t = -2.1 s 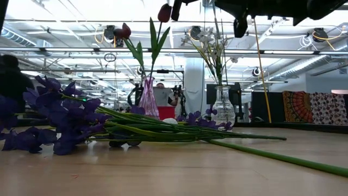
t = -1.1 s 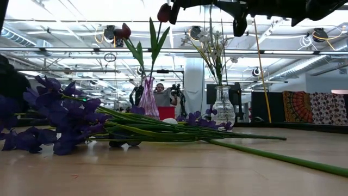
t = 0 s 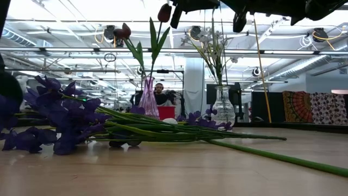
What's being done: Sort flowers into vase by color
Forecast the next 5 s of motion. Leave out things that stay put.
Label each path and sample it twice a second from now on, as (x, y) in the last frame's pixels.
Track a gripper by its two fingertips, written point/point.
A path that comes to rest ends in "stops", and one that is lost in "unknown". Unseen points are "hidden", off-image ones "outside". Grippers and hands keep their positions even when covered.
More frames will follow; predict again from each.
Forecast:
white tulip: (213, 17) (214, 17) (240, 26) (236, 30) (226, 38) (220, 55) (218, 65) (215, 68) stops
robot's left gripper: (215, 5)/(215, 5) (213, 7)/outside outside outside (112, 3)/outside (112, 3)/outside (112, 3)/outside (108, 17)/(109, 8) (95, 45)/(96, 40) (77, 62)/(78, 60) (82, 65)/(83, 63)
robot's right gripper: outside outside (239, 8)/(239, 8) (240, 17)/(240, 17) (226, 28)/(226, 28) (219, 50)/(219, 50) (223, 61)/(227, 63) (260, 50)/(264, 55) (280, 68)/(280, 68) (280, 84)/(280, 84) (284, 95)/(284, 95)

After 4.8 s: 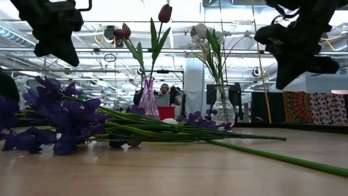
small purple flower sprig: (174, 124) (174, 124) (174, 124) (174, 124) (173, 124) (170, 117) (166, 30) (158, 25) (151, 21) (143, 16) (151, 23)
robot's left gripper: (77, 64)/(78, 63) (92, 71)/(95, 68) (120, 87)/(124, 84) (133, 114)/(139, 114) (132, 133)/(135, 135) (129, 117)/(129, 117) (137, 44)/(137, 44) outside (139, 5)/(139, 5) (143, 15)/(143, 15) (150, 29)/(150, 29)
robot's right gripper: (279, 89)/(279, 89) (294, 97)/(294, 97) (300, 100)/(300, 100) (303, 100)/(303, 100) (303, 100)/(303, 100) (302, 100)/(302, 100) (301, 100)/(301, 100) (297, 99)/(297, 99) (295, 98)/(295, 98) (289, 96)/(289, 96) (289, 96)/(289, 96)

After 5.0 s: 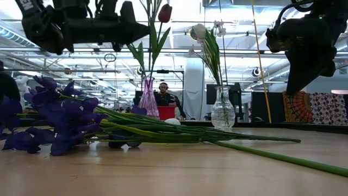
small purple flower sprig: (151, 23) (152, 30) (152, 38) (158, 54) (158, 58) (158, 58) (159, 56) stops
pink glass vase: (148, 105) (148, 105) (148, 105) (151, 105) (151, 105) (151, 104) (153, 104) stops
short red tulip: (139, 65) (139, 65) (139, 65) (142, 67) (142, 65) (142, 65) (147, 65) (151, 66) stops
robot's left gripper: (150, 29)/(150, 29) (151, 36)/(152, 35) (152, 40)/(152, 40) (156, 54)/(156, 54) (158, 57)/(159, 57) (154, 64)/(154, 64) (153, 63)/(156, 60) (147, 55)/(150, 51) (125, 63)/(127, 60) (93, 93)/(93, 93) (80, 101)/(80, 101)
robot's right gripper: (289, 96)/(289, 96) (285, 94)/(285, 94) (285, 94)/(285, 94) (281, 92)/(281, 92) (281, 91)/(281, 91) (280, 91)/(280, 91) (279, 91)/(279, 91) (279, 91)/(279, 91) (261, 78)/(261, 78) (222, 84)/(222, 84) (196, 106)/(202, 107)

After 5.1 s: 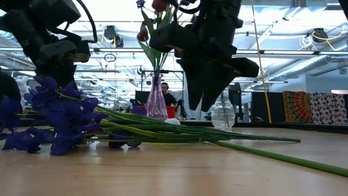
white rose with long stem: (245, 148) (240, 132) (235, 116) (247, 97) (270, 91) (258, 71) (246, 51) (235, 41) (226, 47) (223, 45) (222, 41)
large purple iris bunch: (116, 124) (115, 121) (114, 118) (131, 125) (152, 131) stops
robot's left gripper: (80, 101)/(80, 101) (80, 101)/(80, 101) (80, 101)/(80, 101) (80, 101)/(80, 101) (80, 101)/(80, 100) (84, 99)/(84, 98) (94, 92)/(95, 92) (99, 88)/(99, 88) (102, 85)/(102, 85) stops
robot's right gripper: (194, 107)/(204, 109) (181, 128)/(198, 130) (192, 115)/(193, 115) (214, 77)/(214, 77) (253, 85)/(253, 85) (259, 64)/(259, 64) (248, 37)/(248, 37) (232, 22)/(232, 22) (223, 31)/(223, 31) (220, 35)/(220, 35) (221, 28)/(221, 28)

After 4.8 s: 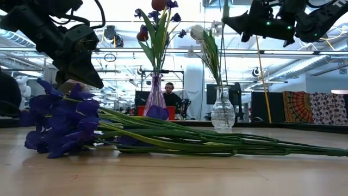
white rose with long stem: (223, 36) (221, 48) (223, 63) (225, 72) (226, 75) stops
robot's left gripper: (102, 85)/(103, 85) (102, 85)/(103, 85) (103, 85)/(103, 85) (103, 85)/(103, 85) (103, 85)/(103, 85) (103, 85)/(103, 85) (100, 87)/(101, 86) (91, 91)/(91, 90) (89, 91)/(89, 90) (85, 93)/(86, 92) (84, 94)/(84, 93)
robot's right gripper: (223, 20)/(223, 20) (219, 37)/(219, 37) (222, 54)/(222, 54) (222, 61)/(222, 62) (227, 59)/(228, 62) (250, 60)/(252, 63) (262, 58)/(262, 58) (262, 63)/(262, 63) (230, 61)/(230, 61) (187, 81)/(189, 83) (165, 94)/(173, 103)

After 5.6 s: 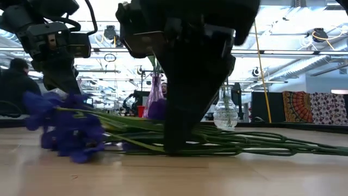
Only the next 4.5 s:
white tulip: (214, 69) (214, 69) (214, 69) (214, 69) (214, 69) (214, 69) (214, 71) (214, 74) (214, 78) (216, 81)
large purple iris bunch: (157, 134) (181, 92) (206, 50) (231, 8) (207, 9) (184, 11) (175, 18) (170, 27) (164, 39) (160, 53)
small white blossom sprig: (216, 68) (216, 68) (216, 68) (216, 68) (216, 68) (216, 69) (217, 70) (217, 72) (219, 75) (221, 76)
robot's left gripper: (80, 94)/(80, 94) (80, 94)/(80, 94) (80, 94)/(80, 93) (92, 88)/(92, 88) (100, 83)/(101, 83) stops
robot's right gripper: (172, 147)/(177, 145) (234, 136)/(234, 136) (276, 108)/(276, 108) (224, 15)/(224, 15) outside outside (177, 0)/(178, 1) (167, 14)/(167, 15) (158, 35)/(158, 36) (158, 48)/(160, 51)

